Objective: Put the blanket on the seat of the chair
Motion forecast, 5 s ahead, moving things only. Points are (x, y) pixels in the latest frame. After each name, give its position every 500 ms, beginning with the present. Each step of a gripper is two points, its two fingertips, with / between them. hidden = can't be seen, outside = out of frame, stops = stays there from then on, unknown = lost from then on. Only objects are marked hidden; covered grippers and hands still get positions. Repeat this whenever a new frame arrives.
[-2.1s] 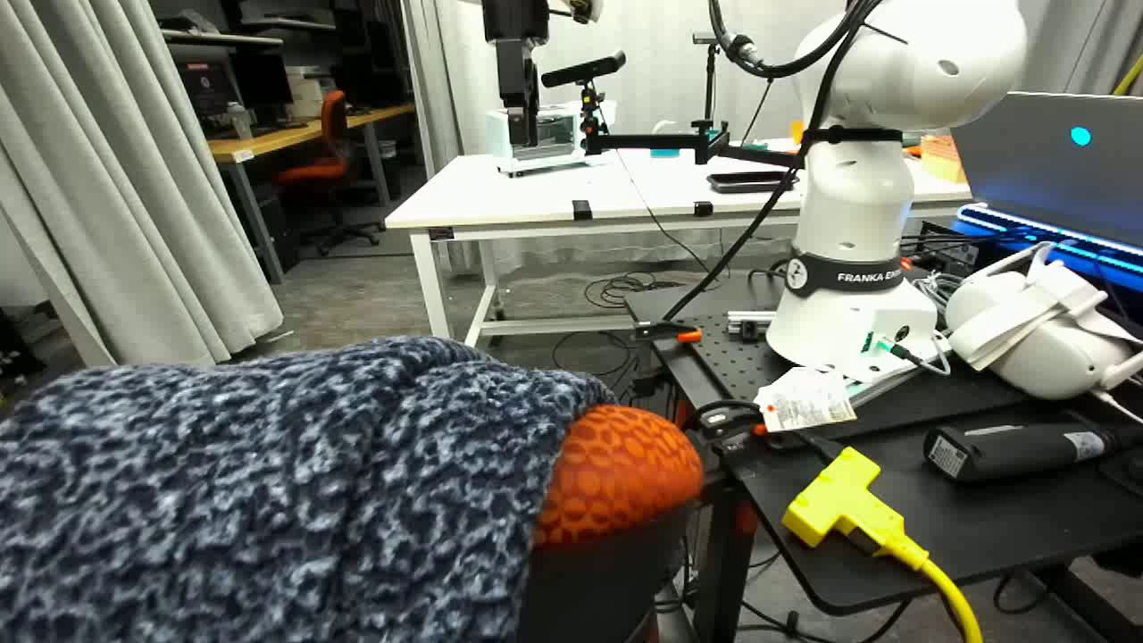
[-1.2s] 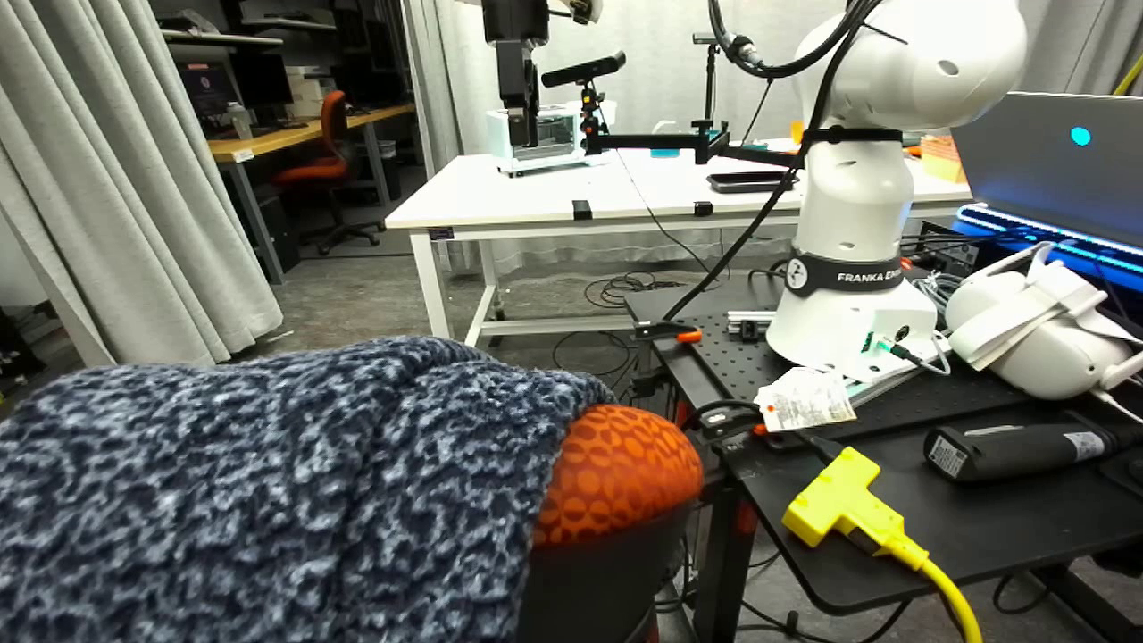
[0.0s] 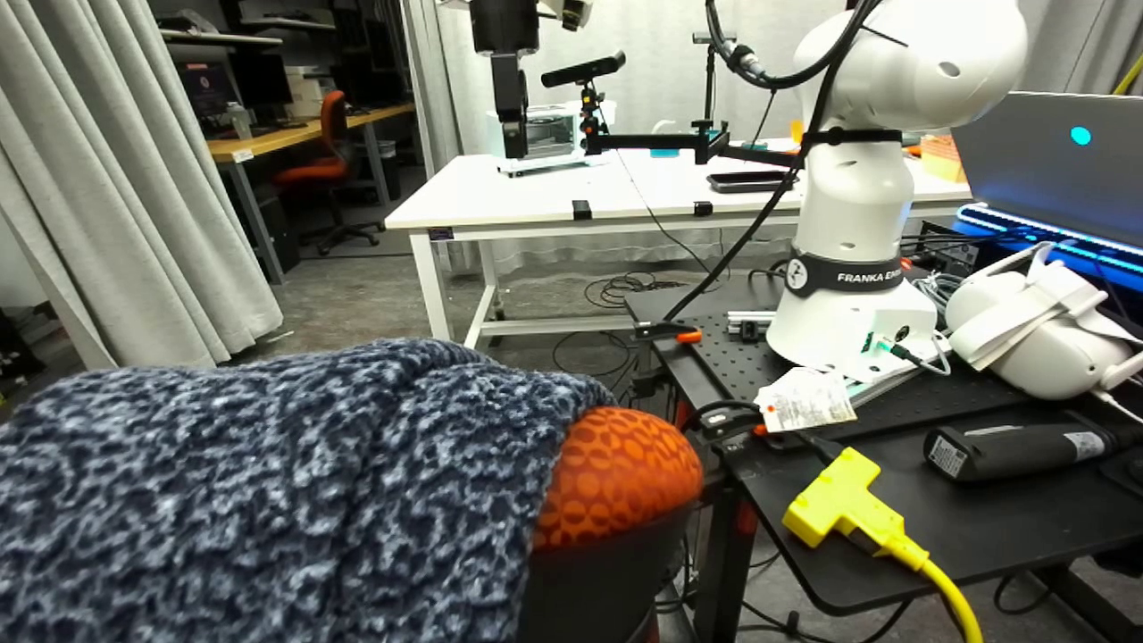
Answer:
gripper: (518, 155)/(515, 159) (485, 228)/(493, 246) (483, 260)/(517, 281) (514, 291)/(584, 294) (525, 312)/(616, 301) (526, 314)/(617, 303) (462, 337)/(573, 326) (439, 406)/(606, 382) (418, 483)/(629, 453) (373, 527)/(617, 500) (229, 480)/(453, 488)

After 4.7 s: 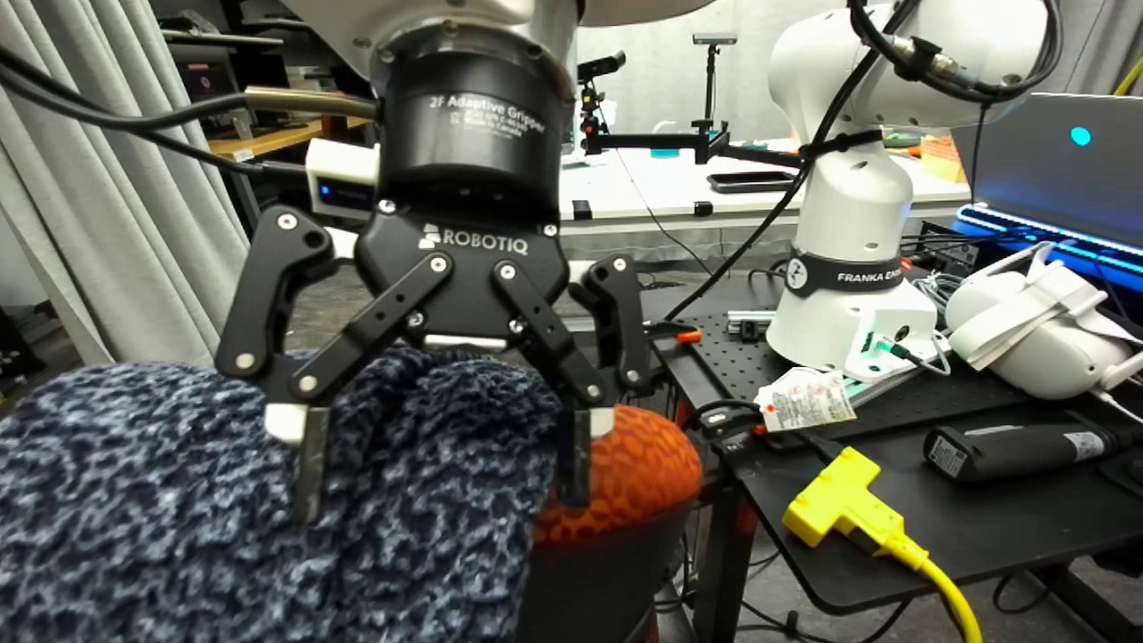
blue speckled blanket: (295, 497) (281, 496) (268, 495) (255, 492) (250, 479) (279, 447) (307, 415) (350, 425) (418, 460) (518, 528) (501, 530)
orange patterned chair: (366, 523) (365, 524) (356, 530) (346, 536) (332, 536) (323, 533) (314, 531) (308, 519) (303, 505) (302, 489) (311, 477)
gripper: (334, 520)/(569, 502) (205, 470)/(422, 486) (220, 491)/(338, 504) (203, 482)/(222, 485) (100, 407)/(116, 413) (92, 181)/(104, 190) (266, 174)/(272, 179) (427, 267)/(431, 269) (532, 334)/(536, 336) (599, 401)/(603, 402) (521, 412)/(526, 414)

